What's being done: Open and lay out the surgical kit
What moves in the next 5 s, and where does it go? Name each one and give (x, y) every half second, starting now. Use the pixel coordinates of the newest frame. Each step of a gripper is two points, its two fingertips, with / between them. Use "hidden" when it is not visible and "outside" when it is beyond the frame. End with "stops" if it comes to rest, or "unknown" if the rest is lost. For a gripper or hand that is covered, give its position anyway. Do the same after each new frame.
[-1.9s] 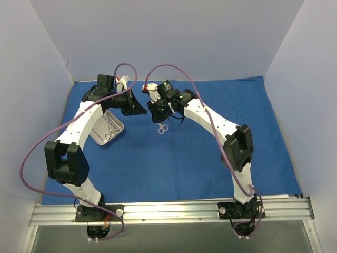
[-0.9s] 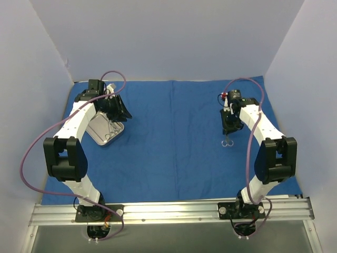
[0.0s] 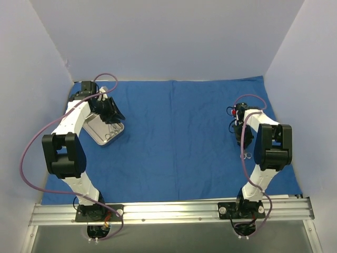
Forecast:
long ring-handled forceps: (110, 128) (110, 128) (110, 128) (110, 128) (110, 127) (110, 127) (109, 127) (107, 128) (104, 127) (100, 125) (100, 123)
robot's left gripper: (121, 122)/(125, 118) (113, 121)/(118, 117) (102, 119)/(107, 116) (103, 124)/(107, 122) (105, 127)/(109, 125) (106, 129)/(111, 127) (107, 131)/(112, 129) (107, 131)/(107, 131) (99, 121)/(99, 121) (97, 118)/(99, 116) (91, 115)/(99, 112)
robot's right gripper: (242, 148)/(243, 148) (235, 140)/(247, 139) (199, 127)/(210, 125) (197, 124)/(208, 123) (196, 125)/(207, 124) (195, 125)/(206, 124) (195, 125)/(206, 124) (195, 125)/(206, 124) (193, 124)/(203, 123) (187, 122)/(196, 120) (186, 121)/(195, 120)

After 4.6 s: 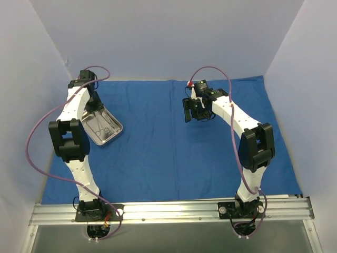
long ring-handled forceps: (100, 124) (100, 123) (100, 123) (99, 123) (100, 128) (127, 128) (142, 127) (146, 123) (153, 116) (193, 117) (221, 142)
robot's left gripper: (95, 117)/(101, 114) (90, 114)/(97, 111) (92, 117)/(99, 114) (96, 115)/(96, 115) (94, 117)/(94, 117) (122, 107)/(122, 107) (140, 108)/(140, 108) (144, 104)/(144, 104) (144, 101)/(148, 98) (112, 101)/(126, 98) (104, 112)/(117, 109)
robot's right gripper: (186, 122)/(196, 120) (186, 121)/(195, 120) (185, 122)/(195, 121) (185, 122)/(195, 121) (183, 121)/(192, 120) (155, 109)/(161, 110) (147, 116)/(148, 117) (145, 120)/(145, 121) (141, 117)/(142, 118) (192, 113)/(193, 113) (221, 145)/(223, 145)

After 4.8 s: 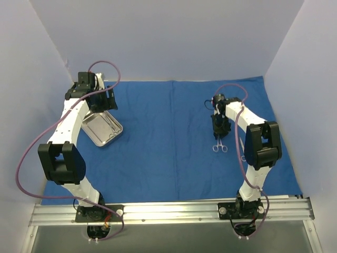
long ring-handled forceps: (219, 140) (224, 143) (228, 146) (230, 149) stops
robot's left gripper: (104, 111)/(118, 108) (102, 114)/(114, 110) (102, 114)/(114, 110) (98, 115)/(111, 111) (100, 117)/(106, 115) (105, 127)/(114, 124) (108, 133)/(114, 130) (108, 130)/(108, 130) (99, 127)/(110, 123) (100, 124)/(109, 122) (102, 120)/(103, 120)
robot's right gripper: (216, 139)/(218, 139) (228, 149)/(229, 149) (229, 148)/(230, 148) (228, 148)/(235, 148) (218, 126)/(226, 125) (214, 129)/(223, 128) (214, 131)/(223, 130) (204, 123)/(213, 123) (192, 121)/(200, 120) stops

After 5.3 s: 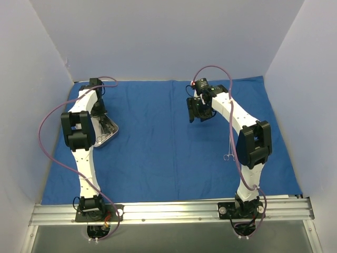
ring-handled steel clamp: (102, 130) (99, 124) (125, 120) (142, 121) (148, 115) (169, 115) (208, 143) (211, 144) (215, 146) (217, 148) (218, 150)
robot's left gripper: (100, 121)/(100, 121) (96, 113)/(96, 113) (121, 107)/(121, 107) (142, 108)/(142, 107) (145, 102)/(145, 102) (123, 103)/(129, 97) (111, 116)/(119, 111) (110, 115)/(117, 111) (109, 116)/(116, 111) (108, 116)/(115, 111) (102, 112)/(109, 108)
robot's right gripper: (191, 122)/(199, 121) (175, 118)/(182, 117) (150, 115)/(157, 115) (141, 113)/(145, 114) (139, 118)/(139, 118) (163, 113)/(164, 113) (207, 143)/(208, 143) (213, 148)/(215, 148) (215, 149)/(216, 149) (216, 149)/(221, 148) (207, 129)/(215, 129)

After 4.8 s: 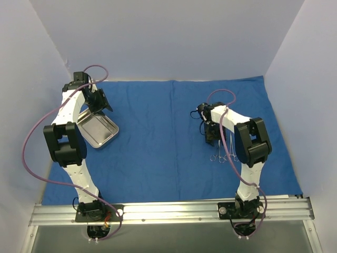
robot's left gripper: (105, 115)/(113, 110) (102, 118)/(106, 115) (103, 129)/(110, 124) (103, 126)/(110, 121) (101, 127)/(104, 126) (107, 126)/(107, 126) (113, 124)/(113, 124) stops
robot's right gripper: (214, 146)/(221, 145) (207, 112)/(214, 113) (212, 118)/(218, 119) (214, 120)/(219, 120) (212, 120)/(216, 120) (210, 121)/(215, 122) stops

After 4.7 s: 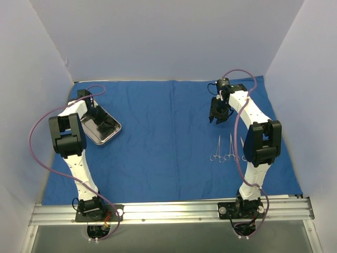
robot's left gripper: (113, 126)/(115, 124) (111, 126)/(113, 123) (107, 121)/(109, 118) (106, 114)/(107, 112) (105, 117)/(108, 114) (101, 120)/(104, 117) (101, 121)/(104, 117) (105, 123)/(108, 119) (106, 124)/(109, 121) (108, 123)/(108, 123) (106, 126)/(106, 126)

